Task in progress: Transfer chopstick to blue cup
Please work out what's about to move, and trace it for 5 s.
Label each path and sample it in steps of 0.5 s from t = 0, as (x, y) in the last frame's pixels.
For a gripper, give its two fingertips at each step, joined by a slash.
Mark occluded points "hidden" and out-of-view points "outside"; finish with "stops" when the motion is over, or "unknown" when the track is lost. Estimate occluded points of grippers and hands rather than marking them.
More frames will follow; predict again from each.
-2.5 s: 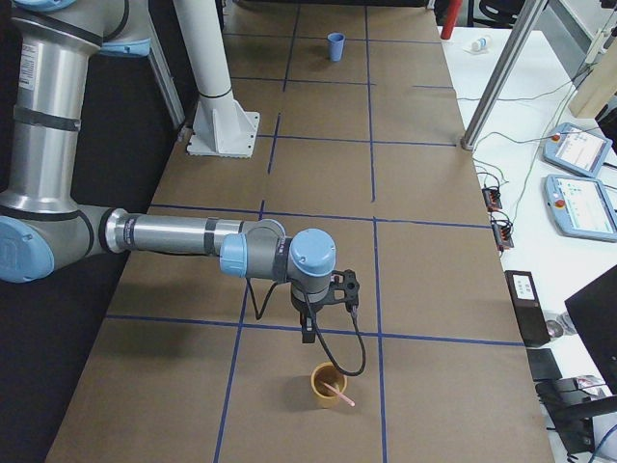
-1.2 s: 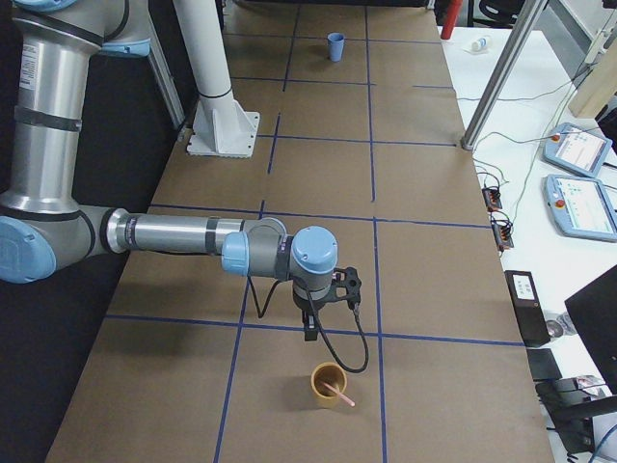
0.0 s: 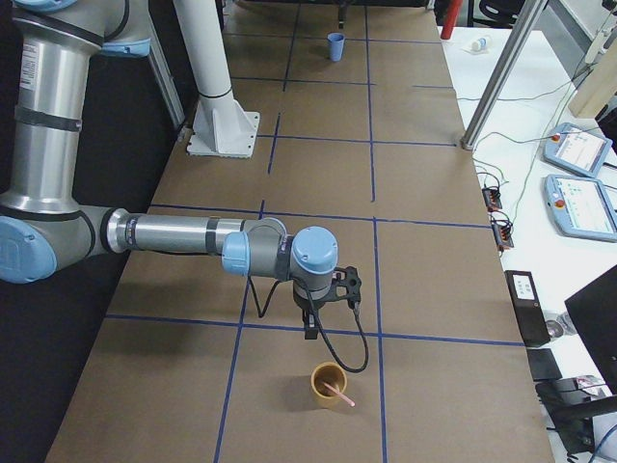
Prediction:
blue cup: (335, 47) (335, 47) (335, 47) (337, 48) (339, 48) (342, 58) (336, 87) (331, 114) (330, 120) (329, 126) (329, 126)
robot's left gripper: (343, 28)/(341, 34) (340, 36)/(338, 43) (338, 42)/(336, 49) (337, 47)/(336, 51) (338, 49)/(338, 50) (344, 55)/(344, 55) (336, 86)/(336, 86) (330, 110)/(330, 111) (329, 121)/(329, 121) (328, 118)/(329, 124) (331, 94)/(330, 104)

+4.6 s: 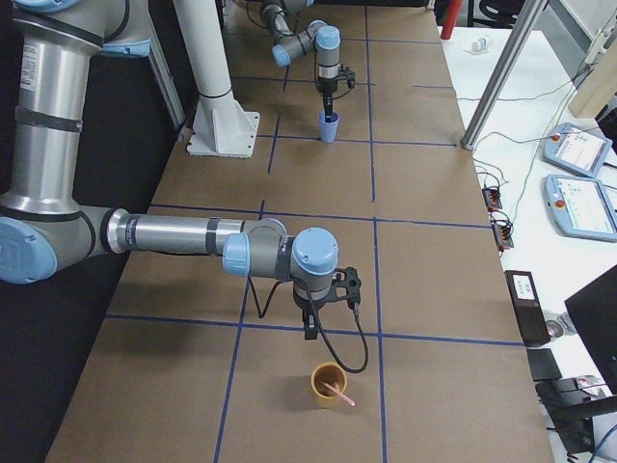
tan cup: (329, 385) (329, 385) (329, 385) (329, 385) (329, 385) (329, 385) (329, 385) (327, 387) (325, 391) (323, 394) (321, 401)
robot's left gripper: (328, 117)/(329, 123) (332, 88)/(331, 99) (344, 52)/(338, 61) (352, 17)/(345, 24) (344, 4)/(340, 10) (343, 1)/(340, 8) stops
robot's right gripper: (307, 297)/(309, 331) (307, 297)/(309, 331) (307, 297)/(309, 332) (307, 297)/(309, 331) (308, 297)/(310, 331) (307, 307)/(308, 342) (331, 336)/(327, 374) (346, 367)/(339, 406) (352, 375)/(346, 411) (354, 392)/(354, 398) (364, 388)/(363, 392)

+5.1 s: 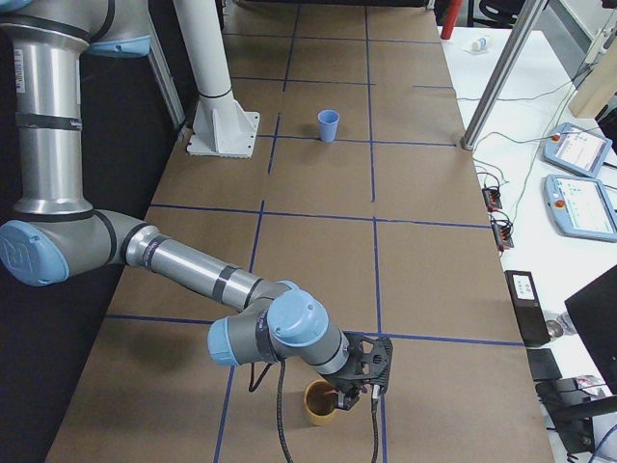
pink chopstick: (343, 391) (346, 348) (350, 306) (353, 263) (351, 190) (350, 116) (347, 113) (344, 110) (341, 111) (340, 114) (338, 117)
robot's right gripper: (364, 385)/(363, 390) (361, 366)/(361, 370) (365, 315)/(365, 319) (371, 257)/(372, 260) (370, 169)/(370, 171) (361, 117)/(360, 119) (357, 98)/(356, 99) (353, 103)/(352, 104) (347, 110)/(346, 111) (348, 110)/(346, 114) (355, 100)/(347, 114)

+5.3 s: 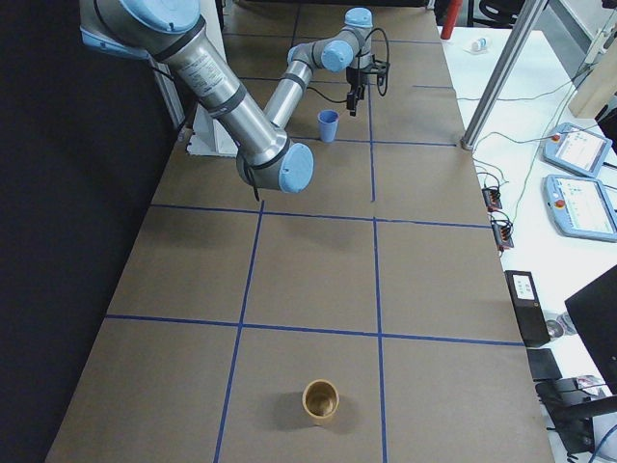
robot's right gripper: (361, 101)/(353, 116) (376, 124)/(374, 142) (385, 166)/(389, 188) (369, 227)/(378, 255) (324, 287)/(331, 320) (312, 299)/(317, 333) stops

